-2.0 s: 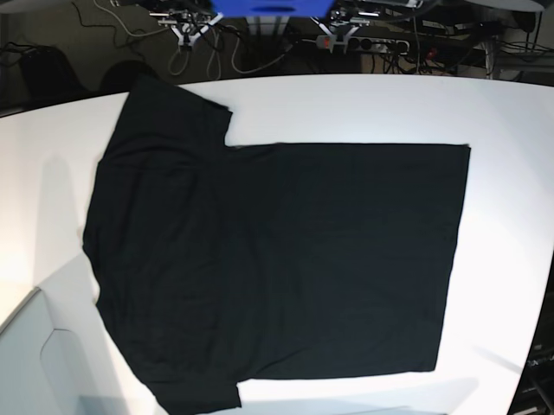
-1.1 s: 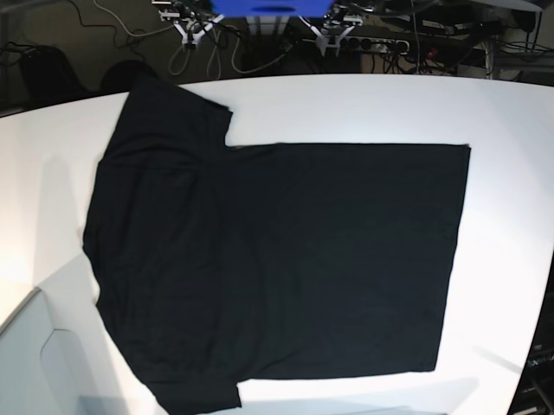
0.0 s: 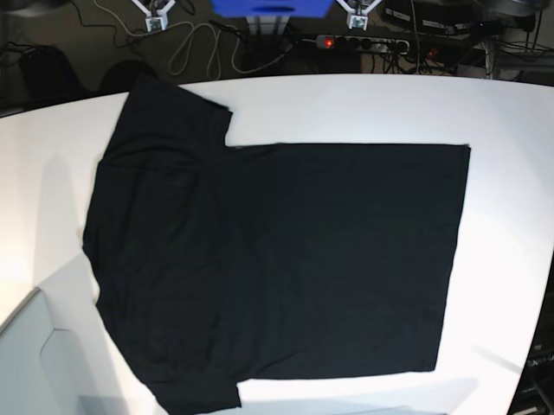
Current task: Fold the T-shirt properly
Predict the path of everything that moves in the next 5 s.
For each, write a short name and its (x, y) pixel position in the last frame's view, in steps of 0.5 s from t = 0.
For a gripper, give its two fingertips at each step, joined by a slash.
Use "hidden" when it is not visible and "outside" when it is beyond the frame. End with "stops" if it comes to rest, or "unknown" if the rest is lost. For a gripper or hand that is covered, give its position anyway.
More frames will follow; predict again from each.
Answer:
black T-shirt: (260, 251) (260, 251) (260, 251) (260, 251) (260, 251) (260, 251) (260, 251) (263, 247) (268, 241) (270, 238) (272, 236)
robot's left gripper: (354, 1)/(354, 1) (386, 9)/(386, 9) (446, 62)/(444, 62) (465, 109)/(443, 113) (498, 130)/(476, 140) (489, 138)/(468, 148) (469, 147)/(469, 148) (469, 137)/(468, 137) (475, 118)/(474, 118) stops
robot's right gripper: (162, 6)/(162, 6) (130, 14)/(129, 14) (101, 59)/(98, 59) (115, 80)/(87, 83) (114, 83)/(86, 87) (113, 83)/(85, 87) (113, 83)/(85, 87) (141, 95)/(109, 99) (130, 129)/(99, 131) (129, 111)/(100, 111) (127, 111)/(125, 111)

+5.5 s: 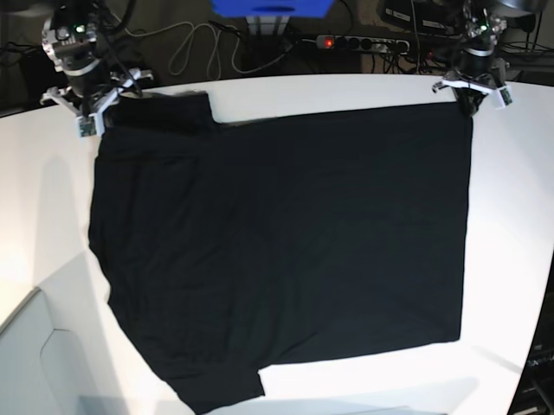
black T-shirt: (274, 234) (276, 232) (277, 232) (277, 232) (277, 232) (277, 232) (276, 231) (274, 229) (274, 244) (273, 263) (272, 265)
robot's left gripper: (479, 108)/(478, 109) (494, 115)/(493, 115) (494, 118)/(494, 119) (495, 118)/(494, 119) (495, 118)/(494, 119) (494, 117)/(494, 118) (494, 117)/(493, 117) (493, 105)/(493, 105) (502, 151)/(502, 152) (502, 191)/(501, 191) (499, 187)/(498, 188)
robot's right gripper: (100, 130)/(99, 131) (95, 144)/(93, 144) (107, 139)/(104, 139) (122, 131)/(89, 137) (135, 130)/(104, 139) (140, 121)/(114, 132) (110, 132)/(109, 132) (101, 124)/(99, 125) (98, 182)/(97, 183) (101, 239)/(100, 240) (122, 258)/(121, 259)

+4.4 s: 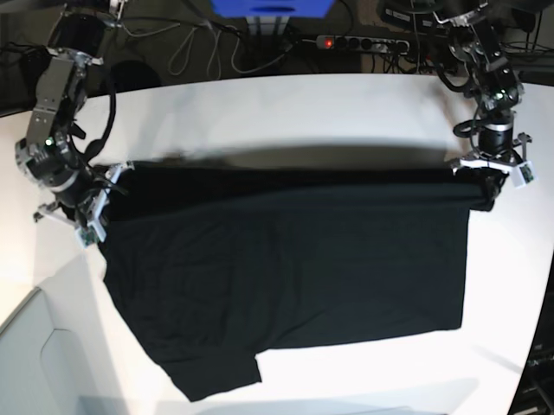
robot's left gripper: (503, 191)/(502, 191) (498, 185)/(498, 185) (500, 188)/(499, 189) (506, 203)/(505, 204) (494, 214)/(493, 215) (504, 208)/(490, 214) (497, 172)/(479, 183) (491, 176)/(473, 188) (484, 181)/(479, 185) (482, 181)/(481, 182) (483, 176)/(481, 177)
robot's right gripper: (99, 227)/(98, 228) (118, 256)/(117, 256) (121, 275)/(120, 276) (120, 275)/(119, 275) (117, 273)/(114, 274) (121, 256)/(97, 266) (110, 218)/(85, 228) (103, 213)/(79, 222) (100, 207)/(76, 217) (84, 197)/(59, 205) (90, 219)/(66, 223)

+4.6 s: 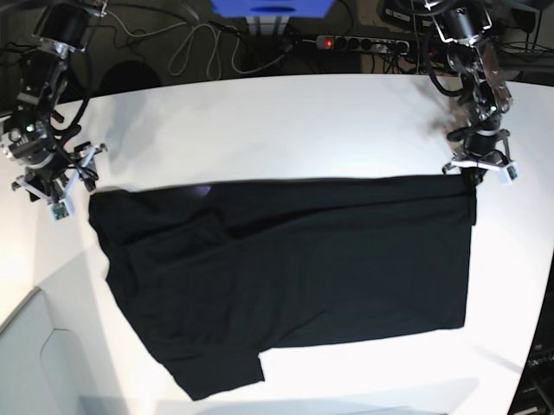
black T-shirt: (274, 268) (275, 267) (276, 265) (272, 259) (268, 253) (265, 242) (261, 200) (264, 187) stops
robot's left gripper: (483, 180)/(481, 181) (483, 176)/(482, 177) (484, 172)/(482, 173) (485, 170)/(483, 171) (494, 183)/(492, 184) (505, 170)/(503, 171) (488, 115)/(487, 116) (496, 98)/(490, 102) (522, 107)/(507, 117) (538, 165)/(521, 178) (514, 224)/(496, 233)
robot's right gripper: (84, 196)/(58, 203) (92, 220)/(68, 223) (98, 222)/(76, 223) (80, 211)/(78, 211) (47, 219)/(45, 219) (41, 214)/(39, 215) (48, 160)/(46, 161) (53, 136)/(51, 136) (51, 140)/(24, 149) (71, 217)/(43, 227) (118, 263)/(94, 268)

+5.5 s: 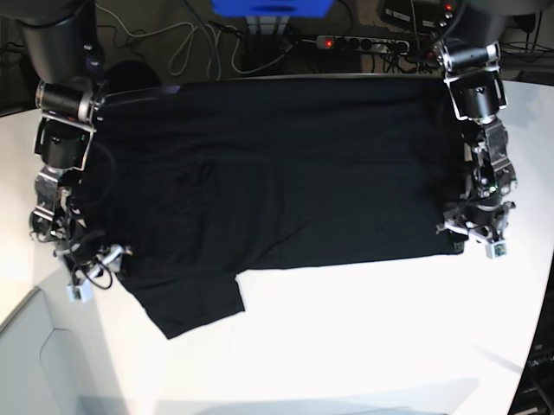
black T-shirt: (261, 183) (261, 183) (261, 183) (261, 179) (260, 164) (256, 149) (253, 143) stops
robot's left gripper: (487, 241)/(467, 247) (478, 241)/(458, 247) (471, 241)/(470, 241) (464, 234)/(463, 234) (487, 223)/(486, 224) (475, 187)/(474, 187) (474, 159)/(464, 163) (485, 174)/(463, 182) (478, 171)/(464, 178) (472, 174)/(471, 174) (484, 180)/(484, 180)
robot's right gripper: (117, 279)/(94, 278) (120, 276)/(97, 274) (122, 272)/(120, 272) (118, 260)/(117, 260) (90, 251)/(88, 251) (73, 217)/(72, 217) (82, 200)/(70, 203) (86, 207)/(60, 213) (86, 207)/(60, 213) (86, 207)/(60, 213) (84, 218)/(56, 225)

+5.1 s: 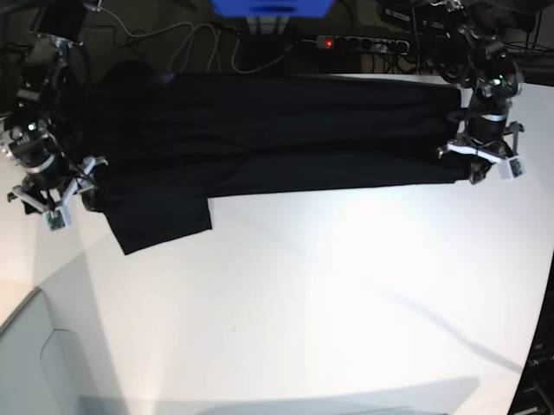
black T-shirt: (254, 143) (254, 143) (254, 143) (254, 142) (254, 139) (255, 136) (256, 132) (261, 125) stops
robot's left gripper: (487, 179)/(486, 179) (487, 178)/(487, 178) (487, 177)/(487, 177) (488, 177)/(487, 177) (487, 173)/(486, 173) (485, 162)/(485, 162) (504, 156)/(503, 156) (505, 151)/(505, 151) (494, 136)/(493, 136) (489, 130)/(483, 134) (503, 121)/(471, 142)
robot's right gripper: (81, 217)/(54, 224) (109, 242)/(84, 249) (128, 238)/(104, 242) (115, 236)/(114, 237) (81, 231)/(79, 232) (71, 170)/(70, 170) (84, 116)/(83, 117) (85, 117)/(84, 117) (85, 120)/(84, 120) (90, 116)/(67, 123) (121, 122)/(94, 133)

